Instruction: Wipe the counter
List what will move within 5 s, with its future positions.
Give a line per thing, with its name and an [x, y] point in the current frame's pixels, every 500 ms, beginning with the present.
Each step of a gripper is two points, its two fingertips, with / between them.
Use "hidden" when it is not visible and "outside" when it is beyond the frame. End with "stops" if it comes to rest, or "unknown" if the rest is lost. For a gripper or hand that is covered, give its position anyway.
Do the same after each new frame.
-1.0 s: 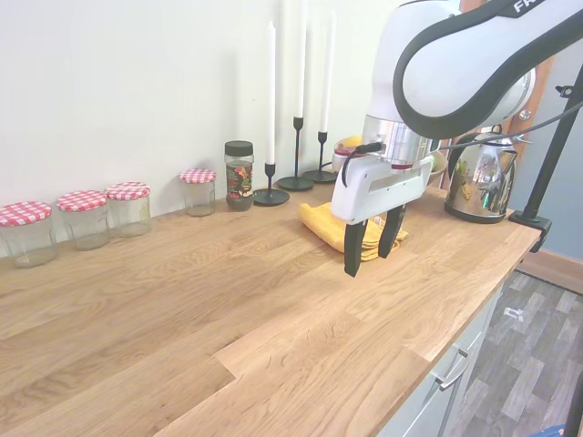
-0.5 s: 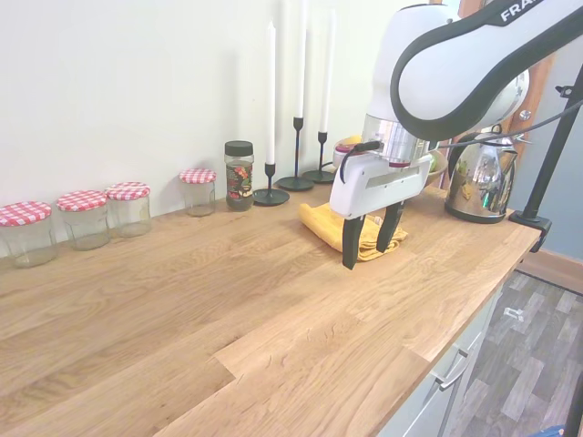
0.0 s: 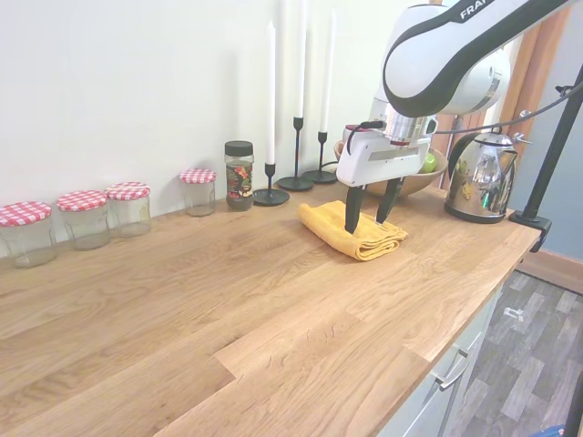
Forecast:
yellow folded towel: [352, 230] [352, 230] [352, 230] [352, 230] [352, 230] [352, 229] [353, 228] [333, 235] [310, 243] [283, 256] [236, 286]
robot gripper: [350, 233]/[379, 223] [350, 215]/[378, 207] [345, 220]/[373, 212] [340, 225]/[368, 216] [335, 229]/[363, 221] [340, 229]/[360, 221] [344, 228]/[357, 220] [325, 235]/[337, 227] [303, 243]/[315, 234] [275, 255]/[287, 245] [229, 281]/[240, 271]

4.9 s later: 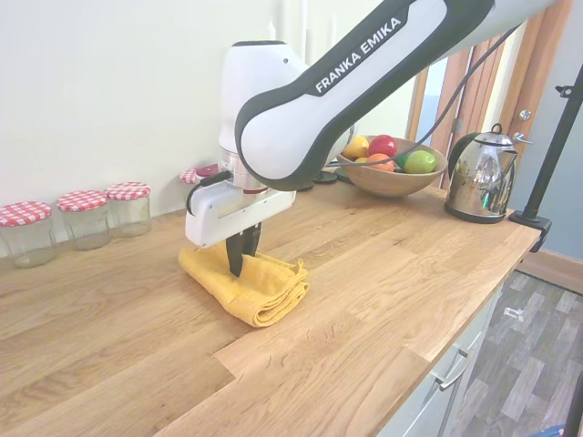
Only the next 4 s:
yellow folded towel: [244, 280] [205, 307] [179, 327] [204, 299] [260, 258] [308, 235] [337, 226] [353, 223] [359, 224]
robot gripper: [237, 276]/[248, 266] [196, 303]/[208, 291] [169, 322]/[181, 310] [195, 296]/[207, 285] [252, 258]/[263, 248] [301, 235]/[312, 227] [329, 226]/[341, 219] [345, 223]/[357, 217] [350, 224]/[363, 218]

